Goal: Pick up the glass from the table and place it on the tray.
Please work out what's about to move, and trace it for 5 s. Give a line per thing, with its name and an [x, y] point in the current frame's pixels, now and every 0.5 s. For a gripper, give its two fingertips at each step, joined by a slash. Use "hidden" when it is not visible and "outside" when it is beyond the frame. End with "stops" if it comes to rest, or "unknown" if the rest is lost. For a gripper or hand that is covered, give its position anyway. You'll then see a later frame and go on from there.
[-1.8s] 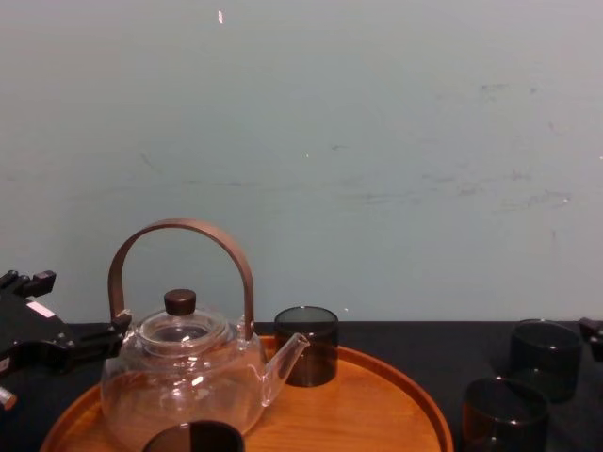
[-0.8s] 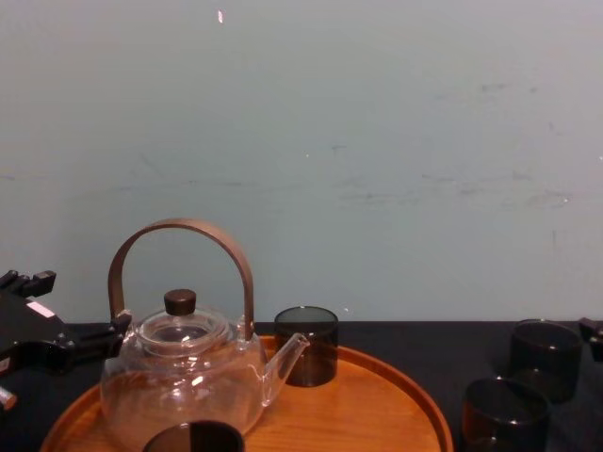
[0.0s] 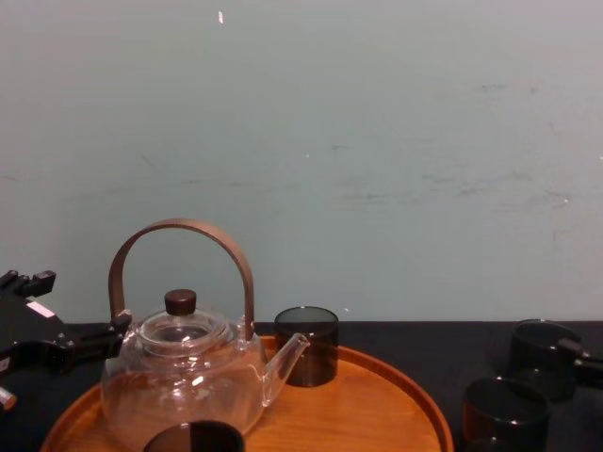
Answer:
right gripper: [563, 350]/[601, 317] [542, 386]/[601, 347] [539, 406]/[601, 362] [534, 425]/[596, 379] [517, 435]/[579, 393] [499, 431]/[559, 388] [482, 426]/[538, 382] [474, 424]/[528, 381] [468, 423]/[523, 382] stops

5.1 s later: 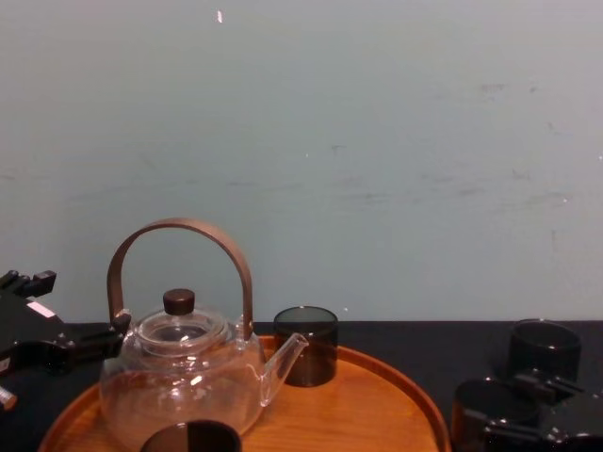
dark tinted glass: [495, 427] [474, 411] [447, 399] [397, 398] [347, 398] [318, 410] [328, 414] [335, 426] [329, 434] [323, 442] [319, 448]
right gripper: [469, 422]/[519, 384] [445, 403]/[497, 364] [416, 388]/[470, 348] [365, 391]/[421, 345] [315, 393]/[373, 343] [285, 409]/[344, 355] [295, 412]/[353, 362] [304, 424]/[361, 375] [298, 436]/[355, 385] [292, 447]/[349, 396] [289, 450]/[347, 404]

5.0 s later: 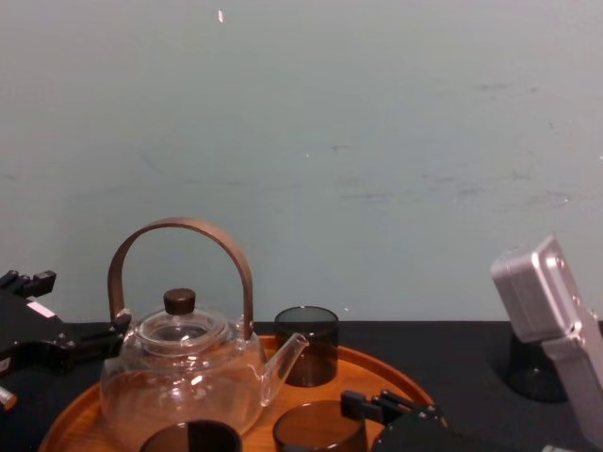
right gripper: [289, 450]/[347, 404] [288, 450]/[346, 410] [284, 450]/[350, 411] [306, 450]/[373, 406] [369, 436]/[431, 388] [466, 405]/[515, 359] [525, 386]/[559, 345] [584, 366]/[601, 331] [571, 363]/[601, 329] [558, 360]/[601, 327] [549, 358]/[598, 328]

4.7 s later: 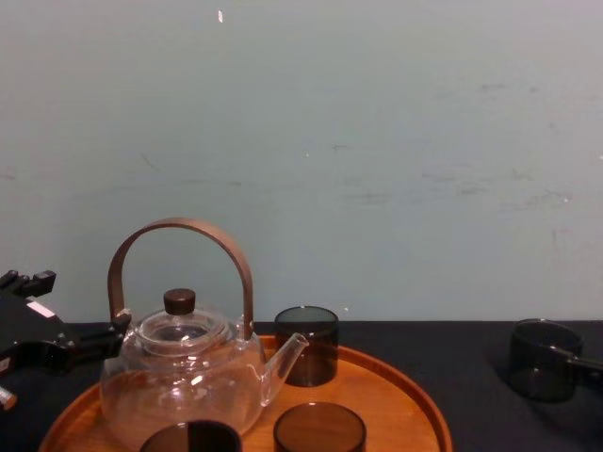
dark tinted glass: [545, 361] [545, 359] [545, 358] [545, 358] [544, 358] [542, 359] [525, 349] [461, 354] [411, 370] [392, 379] [380, 386]
right gripper: [553, 359]/[601, 326] [546, 358]/[594, 329] [540, 356]/[585, 332] [528, 357]/[575, 336] [514, 358]/[565, 341] [511, 358]/[561, 342] [496, 350]/[545, 333] [430, 359]/[478, 331] [380, 377]/[428, 342] [361, 387]/[408, 350] [348, 395]/[395, 357]

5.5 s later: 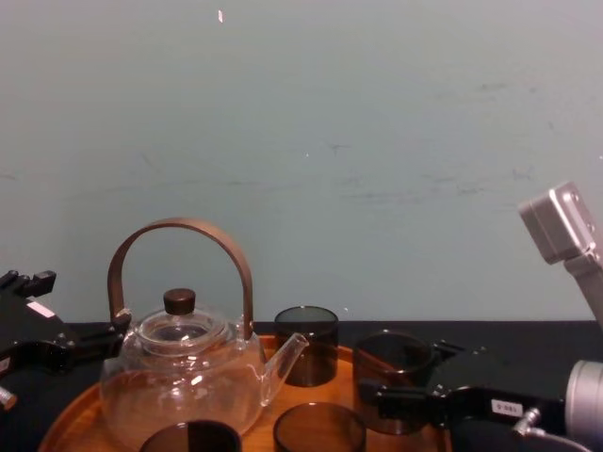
dark tinted glass: [393, 382] [402, 380] [390, 380] [378, 379] [377, 387] stops
right gripper: [363, 392]/[409, 354] [372, 388]/[417, 352] [360, 387]/[406, 353] [348, 387]/[394, 354] [347, 393]/[393, 361] [347, 395]/[393, 363] [350, 389]/[402, 354] [371, 382]/[425, 346] [431, 375]/[486, 338] [515, 349]/[557, 315] [584, 326]/[595, 294]

